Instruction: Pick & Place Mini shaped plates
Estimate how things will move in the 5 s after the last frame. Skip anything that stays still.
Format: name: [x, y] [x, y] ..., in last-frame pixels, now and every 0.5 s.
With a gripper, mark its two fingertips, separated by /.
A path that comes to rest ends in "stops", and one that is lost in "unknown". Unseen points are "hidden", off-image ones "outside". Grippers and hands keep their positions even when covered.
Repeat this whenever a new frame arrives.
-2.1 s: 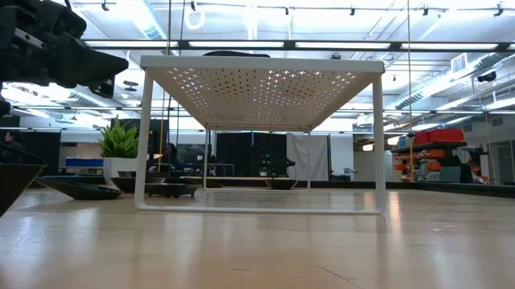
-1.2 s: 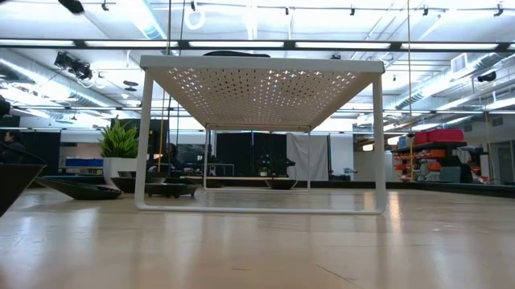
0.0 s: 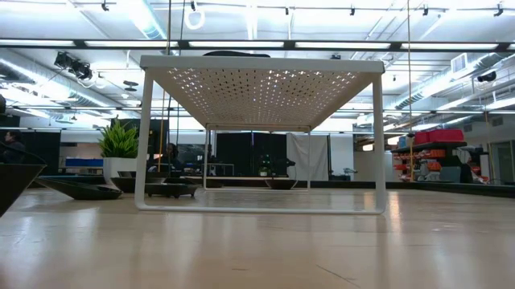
robot's left gripper: outside outside outside outside [190, 13]/[193, 11] [194, 51]/[196, 49] [190, 83]/[191, 82] [187, 105]/[186, 106] [189, 118]/[185, 119] [190, 130]/[186, 131] [194, 145]/[187, 148]

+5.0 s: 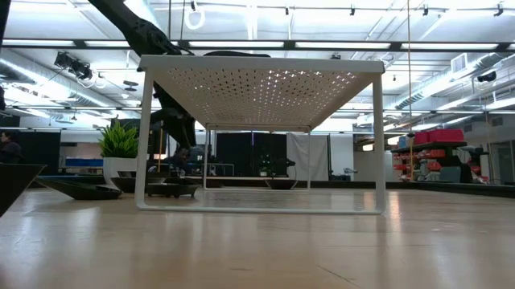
small black oval dish: [183, 186] [183, 186] [183, 186] [183, 186] [183, 186] [183, 186] [183, 186] [183, 186] [184, 185] [191, 172] hidden
robot's left gripper: [194, 145]/[187, 148] [196, 153]/[188, 157] [194, 165]/[186, 169] [198, 174]/[190, 179] [200, 178]/[193, 183] [197, 181]/[190, 186] [194, 183]/[191, 185] [193, 183]/[191, 184] [191, 183]/[191, 184] [195, 170]/[195, 170] [202, 146]/[201, 147]

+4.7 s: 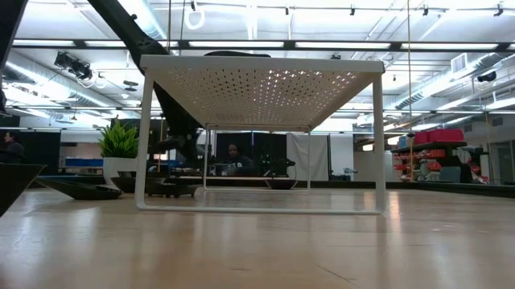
small black oval dish: [196, 165] hidden hidden [250, 51] hidden [304, 5] [310, 22] [313, 40] [312, 50] [311, 60] [310, 61]
robot's left gripper: [196, 162]/[196, 163] [206, 132]/[205, 133] [229, 80]/[229, 80] [252, 43]/[252, 43] outside outside [299, 44]/[299, 44] [301, 44]/[301, 45] [301, 47]/[301, 48] [302, 63]/[302, 64] [301, 67]/[301, 67]

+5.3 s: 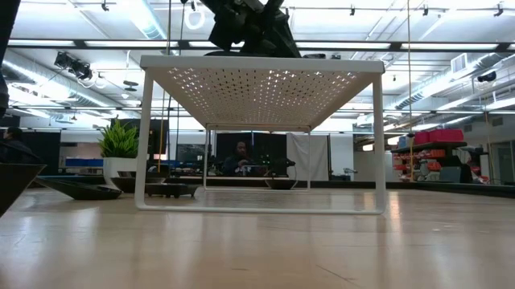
robot's left gripper: [302, 65]/[302, 65] [295, 70]/[295, 70] [296, 68]/[295, 70] [297, 66]/[295, 68] [297, 67]/[295, 69] [297, 67]/[294, 70] [302, 61]/[294, 72] [310, 43]/[302, 55] [294, 3]/[288, 13] [267, 10]/[265, 13] [217, 36]/[216, 36]

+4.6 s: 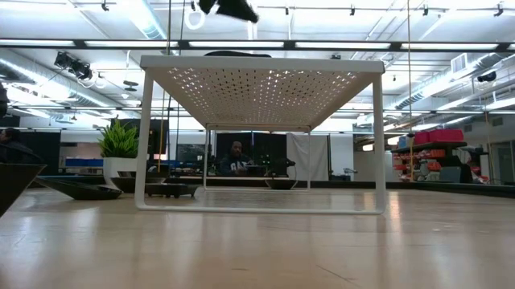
robot's left gripper: [256, 18]/[256, 21] [209, 40]/[209, 40] [179, 70]/[180, 70] [158, 111]/[159, 112] [149, 122]/[152, 122] [139, 146]/[142, 146] [134, 160]/[137, 161] [139, 161]/[142, 161] [134, 161]/[139, 162] [135, 161]/[142, 161] [120, 152]/[129, 153]

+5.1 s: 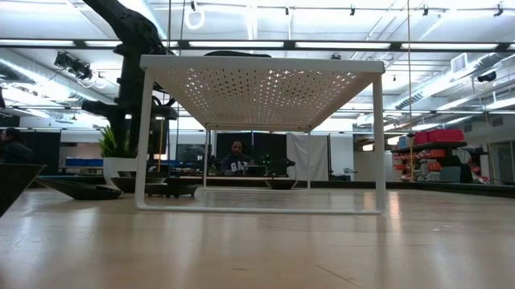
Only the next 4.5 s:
robot's left gripper: [121, 150]/[131, 150] [108, 158]/[120, 159] [125, 163]/[136, 162] [122, 165]/[134, 165] [121, 173]/[132, 172] [126, 175]/[137, 174] [129, 176]/[140, 175] [131, 176]/[137, 175] [133, 176]/[136, 175] [131, 173]/[133, 172]

